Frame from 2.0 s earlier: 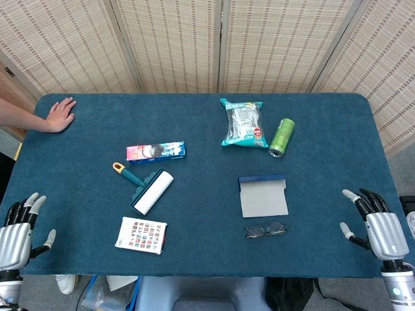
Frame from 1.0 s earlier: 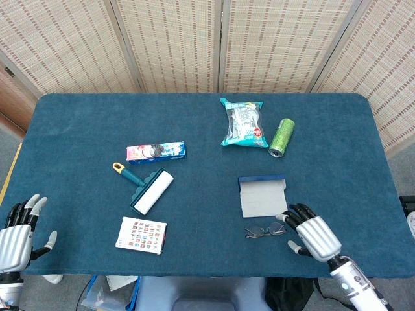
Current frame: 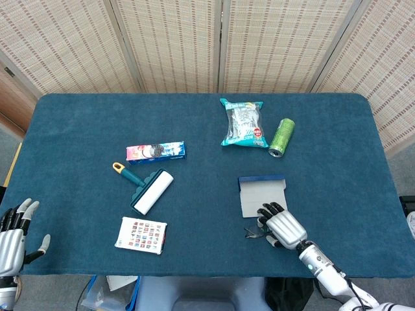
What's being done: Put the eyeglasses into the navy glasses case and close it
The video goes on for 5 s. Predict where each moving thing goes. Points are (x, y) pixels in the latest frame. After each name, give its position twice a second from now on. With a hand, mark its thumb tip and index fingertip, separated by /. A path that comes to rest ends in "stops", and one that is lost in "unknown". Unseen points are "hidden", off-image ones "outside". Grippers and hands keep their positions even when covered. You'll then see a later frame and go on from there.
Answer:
thin-framed eyeglasses: (265, 231) (266, 233) (271, 225) (271, 205) (269, 202) (266, 203) (261, 196) (260, 196) (260, 196) (262, 197) (262, 200)
left robot hand: (48, 235)/(38, 202) (45, 236)/(35, 203) (47, 236)/(37, 203) (48, 235)/(39, 202) (49, 235)/(39, 202) (49, 235)/(40, 201) (49, 235)/(40, 202) (46, 236)/(37, 203) (42, 238)/(32, 206) stops
right robot hand: (267, 236)/(259, 225) (267, 235)/(262, 229) (272, 224)/(268, 219) (274, 206)/(273, 198) (271, 202)/(264, 175) (269, 205)/(257, 167) (263, 198)/(252, 159) (253, 205)/(238, 166) (246, 205)/(228, 167) (245, 198)/(230, 162) (262, 205)/(245, 168)

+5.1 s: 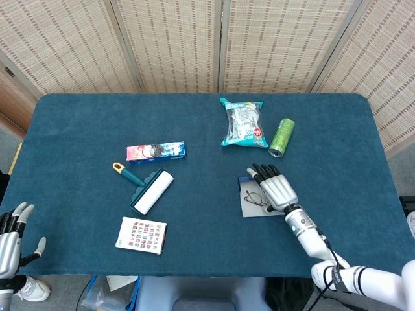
thin-framed eyeglasses: (263, 201) (259, 193) (257, 187) (257, 186) (257, 184) (257, 184) (257, 184) (257, 184) (256, 182) (252, 176) (252, 176)
navy glasses case: (263, 196) (261, 195) (259, 195) (259, 195) (259, 195) (259, 195) (259, 195) (259, 195) (257, 192) (253, 182) (253, 180)
right robot hand: (265, 207)/(248, 169) (257, 196)/(243, 159) (258, 190)/(244, 153) (267, 192)/(253, 154) (269, 198)/(255, 160) (274, 211)/(258, 173) (275, 217)/(260, 180) (274, 215)/(260, 178) (273, 213)/(259, 176) (268, 198)/(256, 165) (260, 194)/(251, 171)

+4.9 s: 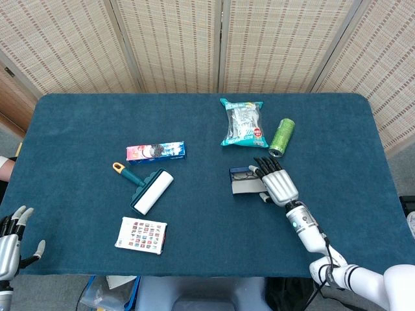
thin-framed eyeglasses: (252, 176) (252, 176) (252, 176) (253, 181) (259, 200) (261, 207) hidden hidden hidden hidden hidden
navy glasses case: (253, 179) (253, 181) (253, 181) (254, 185) (260, 203) (262, 207) (261, 206) (261, 206) (261, 206) (259, 205) (245, 195)
right robot hand: (261, 194)/(250, 167) (259, 197)/(256, 185) (257, 196)/(256, 189) (259, 200)/(258, 192) (269, 217)/(267, 209) (270, 211)/(267, 204) (265, 201)/(255, 185) (264, 201)/(252, 173) (272, 214)/(258, 181) (267, 211)/(257, 192) (252, 203)/(244, 185)

